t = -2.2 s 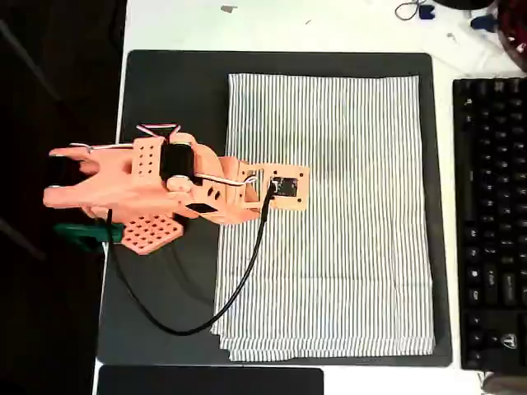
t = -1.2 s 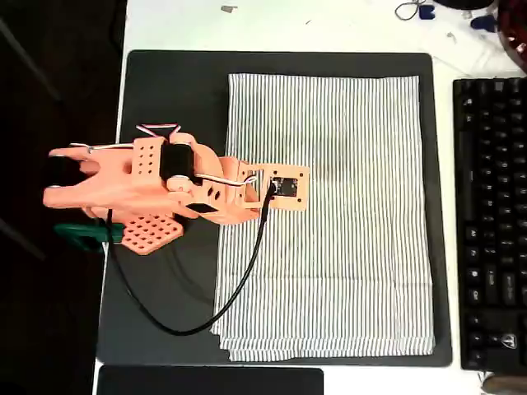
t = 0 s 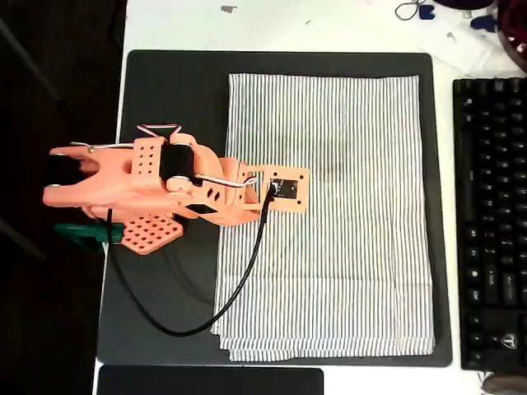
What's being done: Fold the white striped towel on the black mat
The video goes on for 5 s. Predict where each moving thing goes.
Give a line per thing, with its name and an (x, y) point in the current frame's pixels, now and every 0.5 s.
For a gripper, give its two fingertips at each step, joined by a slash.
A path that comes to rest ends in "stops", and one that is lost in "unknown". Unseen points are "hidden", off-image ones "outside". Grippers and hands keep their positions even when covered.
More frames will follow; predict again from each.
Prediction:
white striped towel: (324, 217) (324, 217) (324, 217) (324, 217) (324, 217) (324, 217) (324, 217) (324, 217) (324, 227) stops
orange robot gripper: (249, 197)/(249, 202) (249, 194)/(249, 199) (249, 194)/(249, 199) (258, 170)/(258, 175) (270, 139)/(270, 145) (281, 108)/(281, 115) (294, 86)/(294, 106) (302, 76)/(302, 105) (302, 90)/(303, 107) (300, 77)/(300, 92) (305, 83)/(303, 109)

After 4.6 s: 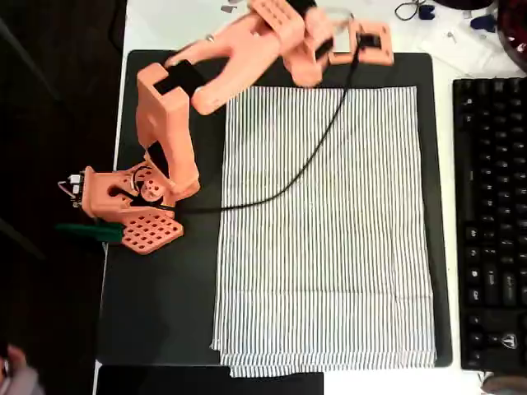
white striped towel: (324, 231) (324, 231) (324, 231) (324, 232) (326, 215) (328, 195) (327, 203) (326, 237) (326, 252) stops
orange robot gripper: (300, 73)/(300, 89) (306, 86)/(304, 114) (305, 93)/(302, 123) (303, 99)/(301, 114) (309, 86)/(308, 92) (316, 74)/(316, 79) (315, 110)/(314, 116) (311, 191)/(310, 197) (309, 250)/(307, 256) (309, 295)/(306, 302) (283, 285)/(274, 294)

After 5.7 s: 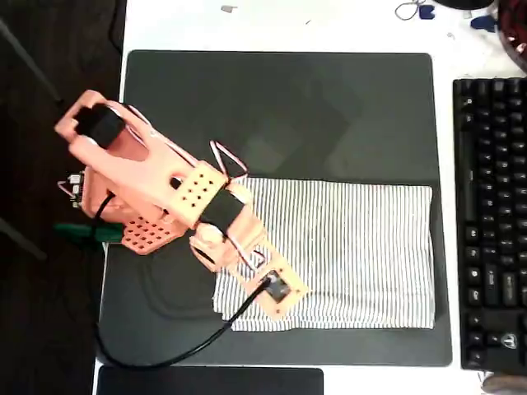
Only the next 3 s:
orange robot gripper: (239, 251)/(220, 265) (240, 249)/(226, 259) (242, 248)/(232, 254) (233, 245)/(225, 254) (235, 210)/(230, 231) (251, 184)/(253, 209) (274, 186)/(278, 211)

